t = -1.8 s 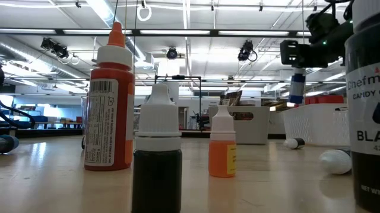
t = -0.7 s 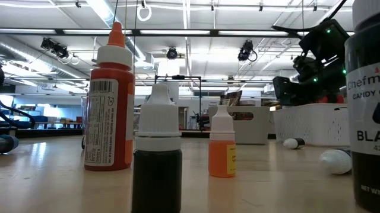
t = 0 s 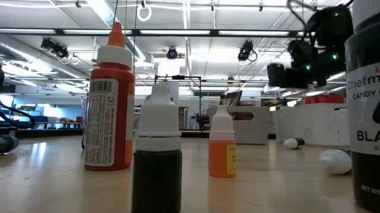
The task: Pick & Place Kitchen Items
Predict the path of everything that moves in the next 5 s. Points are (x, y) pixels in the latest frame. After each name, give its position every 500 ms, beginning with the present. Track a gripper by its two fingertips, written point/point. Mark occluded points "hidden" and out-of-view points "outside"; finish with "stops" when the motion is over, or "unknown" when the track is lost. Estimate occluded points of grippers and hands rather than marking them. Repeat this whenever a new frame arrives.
black Chefmaster candy color bottle: (373, 106) (373, 106) (373, 106) (373, 106) (374, 106) (362, 88) (295, 18) (274, 51) (283, 77) (293, 104) hidden
white perforated basket: (325, 124) (325, 124) (325, 124) (325, 124) (325, 124) (325, 124) (325, 124) (325, 124) (319, 125) (313, 125) (312, 125)
robot's right gripper: (267, 86)/(276, 86) (259, 20)/(251, 33) outside outside outside outside outside (259, 34)/(261, 33) (284, 70)/(286, 70) (282, 88)/(284, 88) (289, 96)/(291, 96)

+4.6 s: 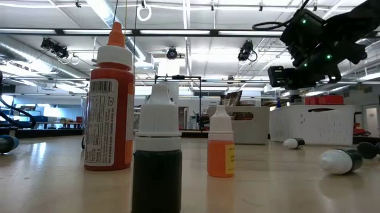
red squeeze bottle with orange nozzle: (111, 104) (111, 104) (111, 104) (111, 104) (111, 104) (111, 104) (111, 104) (111, 104) (144, 88) (179, 71) (225, 44)
robot's left gripper: outside outside outside outside outside outside outside (139, 50)/(92, 15) (132, 48)/(118, 40) (202, 29)/(198, 24) (232, 14)/(231, 11)
robot's right gripper: (285, 88)/(287, 88) (289, 97)/(291, 97) (279, 108)/(282, 108) (270, 97)/(277, 96) (238, 73)/(242, 76) (230, 48)/(227, 56) (236, 31)/(231, 39) (237, 30)/(232, 38) (237, 30)/(232, 39) (237, 30)/(232, 38) (242, 14)/(232, 28)

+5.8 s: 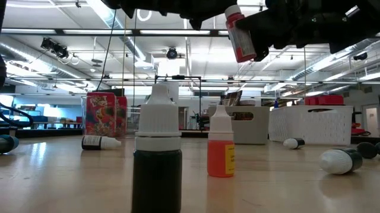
red squeeze bottle with orange nozzle: (240, 30) (240, 28) (237, 36) (238, 47) (268, 68) (278, 88) (278, 107) (275, 109) (277, 75) (285, 90) (285, 101)
robot's left gripper: (237, 4)/(237, 1) (237, 3)/outside (231, 17)/(235, 11) (200, 14)/(208, 11) (174, 10)/(180, 3) (175, 12)/(181, 5) (177, 8)/(183, 0) (179, 7)/outside (180, 6)/outside (180, 5)/outside outside
robot's right gripper: (237, 25)/(229, 37) (236, 25)/(229, 35) (232, 32)/(228, 41) (231, 45)/(231, 51) (254, 67)/(259, 68) (277, 93)/(286, 93) (273, 106)/(282, 104) (268, 110)/(276, 108) (267, 75)/(273, 76) (274, 88)/(280, 90) (277, 103)/(283, 104)

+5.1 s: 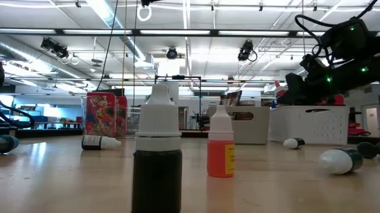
red squeeze bottle with orange nozzle: (285, 104) (286, 111) (286, 115) (285, 117) stops
dark bottle with red cap: (370, 150) (370, 150) (370, 150) (370, 150) (370, 150) (370, 150) (370, 150) (369, 151) (367, 144) (323, 104) (278, 82)
dark green dropper bottle with white cap: (379, 148) (379, 148) (379, 148) (379, 148) (379, 148) (379, 148) (379, 148) (376, 148) (364, 149) (357, 149) (357, 149)
robot's left gripper: outside outside outside outside outside (146, 20)/(144, 11) (152, 16)/(153, 9) (153, 21)/(155, 16) stops
robot's right gripper: (277, 102)/(284, 104) (272, 107)/(281, 110) (270, 102)/(280, 104) (240, 53)/(243, 58) (232, 21)/(224, 30) (289, 65)/(271, 81) outside/(378, 124) outside outside (308, 111)/(305, 113) (271, 71)/(273, 70)

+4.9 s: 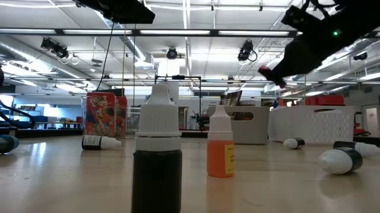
dark bottle with red cap: (272, 77) (300, 104) hidden hidden hidden hidden hidden hidden hidden hidden hidden
small black dropper bottle with white cap: (294, 143) (294, 143) (294, 143) (294, 143) (294, 143) (294, 143) (293, 143) (278, 106) (292, 79) (313, 105) hidden
robot's left gripper: (153, 21)/(155, 17) (154, 20)/(155, 16) (155, 15)/(157, 10) (155, 17)/(156, 11) (157, 13)/(154, 4) (157, 13)/(155, 5) (157, 13)/(154, 5) (157, 13)/(154, 4) (157, 6)/outside (157, 5)/outside (158, 1)/outside
robot's right gripper: (267, 79)/(268, 78) (296, 104)/(299, 103) (292, 111)/(298, 108) (258, 70)/(261, 77) (286, 105)/(276, 111) (298, 150)/(285, 144) (299, 152)/(292, 151) (271, 112)/(270, 114) (290, 84)/(291, 83) (311, 113)/(315, 111) (291, 103)/(296, 100)

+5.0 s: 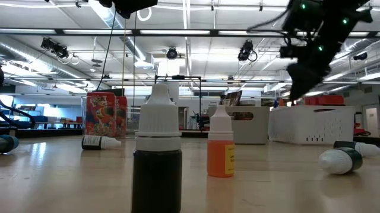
dark green dropper bottle with white cap: (357, 149) (357, 149) (357, 149) (357, 149) (357, 149) (352, 148) (341, 146) (331, 143) stops
robot's left gripper: (158, 1)/outside (157, 6)/outside (157, 8)/outside stops
robot's right gripper: (291, 103)/(296, 100) (268, 56)/(272, 67) (298, 32)/(299, 53) (345, 93)/(346, 107) (371, 154)/(374, 154) (371, 159)/(371, 157) (352, 150)/(353, 150) (333, 147)/(332, 147) (315, 144)/(305, 139) (328, 128)/(315, 124) (341, 149)/(332, 141)

